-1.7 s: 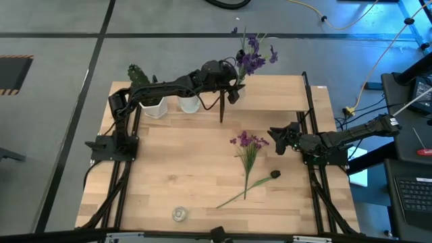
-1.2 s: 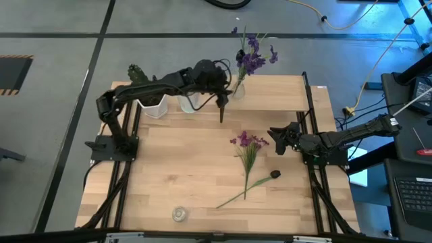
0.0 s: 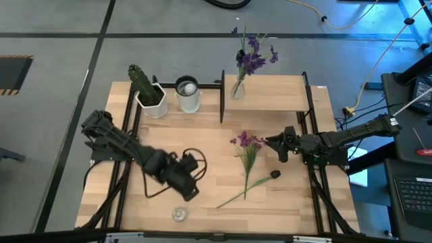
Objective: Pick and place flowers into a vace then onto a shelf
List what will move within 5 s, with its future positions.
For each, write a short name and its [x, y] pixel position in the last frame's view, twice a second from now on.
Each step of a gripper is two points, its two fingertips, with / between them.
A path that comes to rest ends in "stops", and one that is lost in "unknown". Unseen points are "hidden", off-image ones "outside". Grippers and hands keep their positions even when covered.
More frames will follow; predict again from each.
robot's left gripper: [191, 177]/[191, 178] [168, 178]/[168, 178] [206, 193]/[206, 193] [213, 185]/[213, 185] [183, 156]/[183, 156] [165, 150]/[165, 150] stops
robot's right gripper: [264, 143]/[266, 139] [264, 152]/[265, 148] [258, 142]/[259, 137] [241, 150]/[243, 146] [235, 161]/[239, 158] [249, 172]/[254, 170] [247, 170]/[254, 168] [243, 170]/[255, 168] [243, 169]/[254, 167] [241, 171]/[250, 170] [245, 171]/[247, 170]

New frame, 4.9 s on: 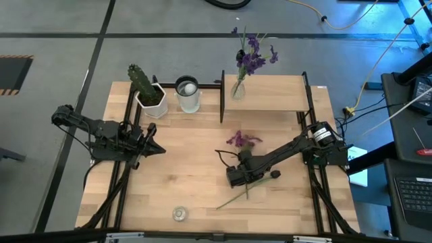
magenta flower bunch: [244, 153] [227, 150] [206, 155] [183, 167] [168, 181] [163, 200] [160, 202] stops
robot's right gripper: [244, 171]/[247, 170] [237, 170]/[237, 169] [216, 154]/[216, 154] [185, 167]/[186, 167] [172, 193]/[172, 193] [167, 206]/[167, 206] [166, 210]/[166, 210] [166, 210]/[166, 209] [170, 209]/[169, 209] [171, 209]/[171, 208] [172, 201]/[172, 201]

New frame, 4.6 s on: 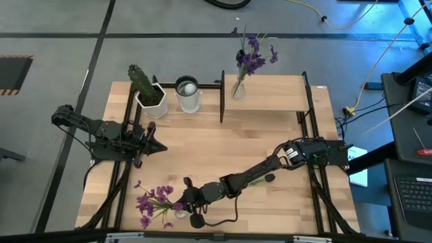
magenta flower bunch: [160, 205] [159, 201] [158, 197] stops
small clear glass vase: [180, 211] [181, 206] [181, 201] stops
robot's right gripper: [171, 208]/[171, 208] [172, 199]/[172, 198] [173, 199]/[173, 195] [175, 201]/[175, 193] [183, 198]/[185, 188] [221, 195]/[228, 189] [244, 192]/[254, 192] [246, 183]/[254, 185] [244, 187]/[252, 190] [246, 188]/[254, 191] [246, 189]/[254, 192]

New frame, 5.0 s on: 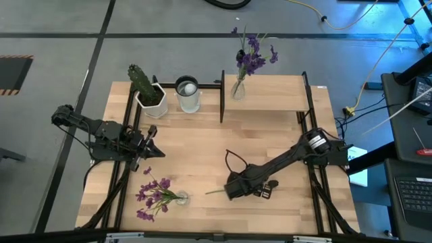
black tulip: [248, 187] [246, 188] [246, 189] [238, 185] [228, 178] [217, 168] [214, 158] [190, 162] [184, 161] [197, 162] [197, 168]
robot's right gripper: [246, 189]/[254, 192] [248, 190]/[252, 191] [245, 189]/[248, 188] [245, 188]/[246, 188] [216, 170]/[216, 170] [200, 151]/[200, 151] [222, 157]/[222, 157] [206, 170]/[206, 170] [177, 174]/[177, 174] [200, 163]/[200, 163] [193, 177]/[193, 177]

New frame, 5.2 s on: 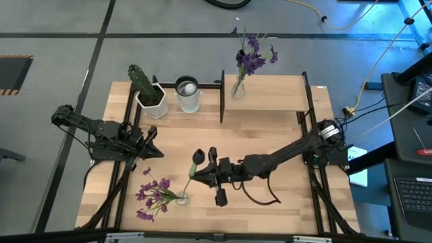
black tulip: [193, 170] [190, 173] [184, 178] [181, 179] [179, 180] [179, 182] [181, 181] [184, 179] [190, 180] stops
robot's right gripper: [191, 178]/[191, 178] [189, 180]/[189, 180] [182, 182]/[182, 182] [180, 183]/[180, 183] [178, 187]/[178, 186] [179, 188]/[179, 187] [179, 190]/[179, 186] [180, 195]/[180, 186] [187, 195]/[187, 186] [194, 205]/[193, 196] [192, 204]/[192, 196]

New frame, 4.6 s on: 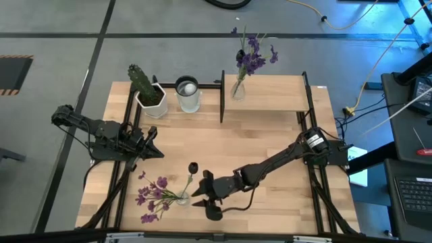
magenta flower bunch: [157, 198] [157, 198] [157, 198] [157, 198] [160, 199] [165, 202] [173, 202] [181, 204] [185, 207] [184, 209] [184, 211]
black tulip: [189, 180] [189, 180] [189, 180] [189, 180] [189, 180] [190, 180] [200, 181] [210, 185] [216, 190] stops
small clear glass vase: [183, 198] [183, 198] [183, 198] [183, 198] [183, 198] [184, 198] [191, 199] [199, 202] [204, 206] stops
robot's left gripper: [164, 156]/[164, 157] [164, 156]/[164, 157] [163, 162]/[162, 164] [160, 171]/[156, 177] [166, 185]/[161, 191] [175, 194]/[172, 201] [186, 189]/[185, 196] [199, 187]/[198, 194] [200, 194]/[198, 201] [184, 217]/[180, 222] [191, 223]/[191, 223]
robot's right gripper: [193, 205]/[192, 197] [192, 203]/[192, 195] [192, 202]/[192, 193] [195, 203]/[194, 194] [197, 203]/[198, 194] [200, 203]/[200, 195] [206, 208]/[207, 200] [212, 213]/[214, 206] [212, 212]/[215, 205] [218, 215]/[220, 208] [217, 215]/[219, 208]

